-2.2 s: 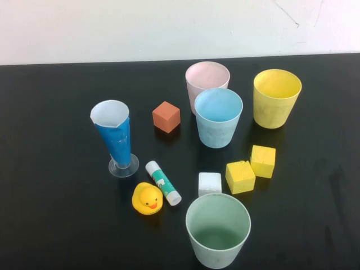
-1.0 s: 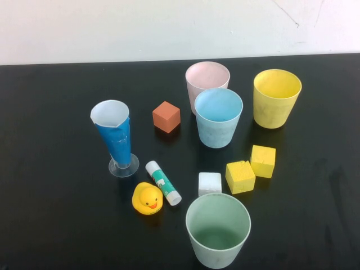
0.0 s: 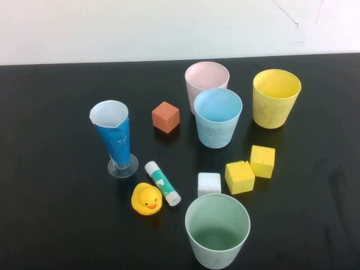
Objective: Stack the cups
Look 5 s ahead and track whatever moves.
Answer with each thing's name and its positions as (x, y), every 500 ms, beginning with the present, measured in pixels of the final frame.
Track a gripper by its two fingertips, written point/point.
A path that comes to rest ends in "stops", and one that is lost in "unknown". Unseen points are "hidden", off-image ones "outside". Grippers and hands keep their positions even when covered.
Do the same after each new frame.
green cup: (218, 231) (218, 231) (218, 231) (218, 231) (222, 202) (227, 173) (223, 77) (210, 78) (218, 98) (213, 112) (213, 112)
robot's left gripper: outside (2, 220)/(2, 220) (79, 160)/(79, 160) (154, 165)/(164, 173) (170, 170)/(191, 184) (185, 162)/(186, 163) (167, 45)/(169, 45) (157, 53)/(158, 53) (165, 69)/(172, 70) (139, 44)/(142, 45) (78, 122)/(78, 122)

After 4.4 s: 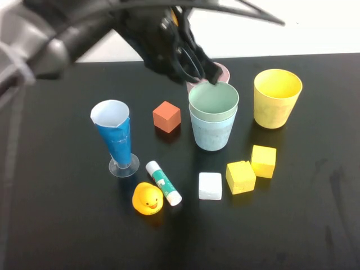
pink cup: (208, 90) (208, 90) (208, 90) (208, 90) (208, 90) (208, 90) (208, 90) (209, 90) (214, 78) (234, 34) (290, 54)
robot's left gripper: (145, 56)/(154, 60) (94, 90)/(94, 90) (33, 194)/(34, 194) (24, 205)/(25, 205) (23, 204)/(23, 204) (23, 204)/(23, 204) (22, 204)/(22, 204) (20, 202)/(20, 202) (19, 202)/(19, 202) (19, 202)/(19, 202) (15, 203)/(15, 203)
robot's right gripper: outside outside outside outside outside (272, 47)/(274, 44) (225, 52)/(235, 39) (214, 76)/(223, 65) (211, 73)/(212, 72) outside (292, 50)/(293, 48)

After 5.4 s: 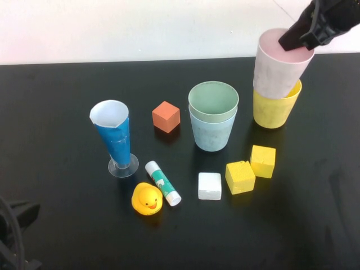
pink cup: (282, 64) (283, 71) (286, 91) (263, 79) (240, 68) (231, 67) (233, 64) (237, 53) (240, 42) (235, 67) (223, 90)
yellow cup: (276, 98) (276, 98) (281, 99) (257, 87) (233, 76) (225, 75) (227, 72) (231, 62) (234, 52) (229, 75) (220, 97)
robot's left gripper: (13, 206)/(13, 206) (7, 206)/(7, 206) (6, 205)/(6, 205) (5, 205)/(5, 205) (4, 205)/(5, 205) (4, 205)/(4, 205) (2, 209)/(3, 210) outside/(0, 216) stops
robot's right gripper: (283, 42)/(284, 41) (286, 53)/(287, 52) (272, 97)/(282, 88) (284, 31)/(291, 23) (210, 49)/(215, 40) (213, 73)/(219, 65) (212, 66)/(218, 58) (211, 55)/(219, 48) (221, 45)/(228, 37) (219, 72)/(226, 64) (209, 84)/(219, 70)

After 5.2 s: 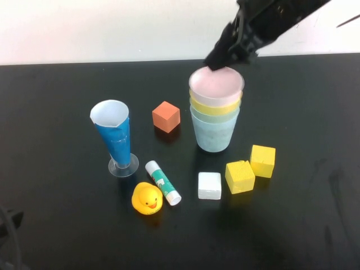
robot's right gripper: (208, 63)/(218, 50) (251, 33)/(251, 32) outside outside outside outside outside outside stops

